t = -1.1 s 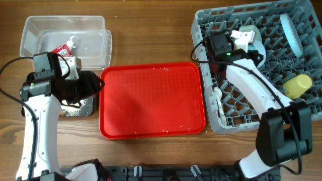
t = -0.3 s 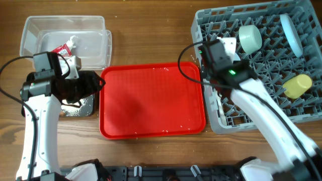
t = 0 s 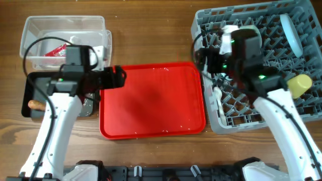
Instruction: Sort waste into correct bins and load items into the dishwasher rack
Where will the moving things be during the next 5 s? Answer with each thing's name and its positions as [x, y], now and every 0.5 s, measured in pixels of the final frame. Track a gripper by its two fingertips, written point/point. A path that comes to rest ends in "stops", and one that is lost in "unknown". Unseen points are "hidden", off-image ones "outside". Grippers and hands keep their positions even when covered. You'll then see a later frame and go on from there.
robot's left gripper: [102, 76]/[123, 74] [89, 100]/[115, 97] [73, 115]/[104, 115] [74, 118]/[105, 117] [74, 118]/[105, 117] [74, 118]/[105, 117] [74, 118]/[105, 117] [74, 114]/[104, 112] [78, 92]/[105, 92] [82, 96]/[108, 95] [82, 96]/[108, 95]
robot's right gripper: [197, 54]/[222, 53] [226, 81]/[253, 83] [241, 114]/[273, 112] [241, 117]/[273, 116] [235, 90]/[267, 85] [224, 95]/[252, 91] stops

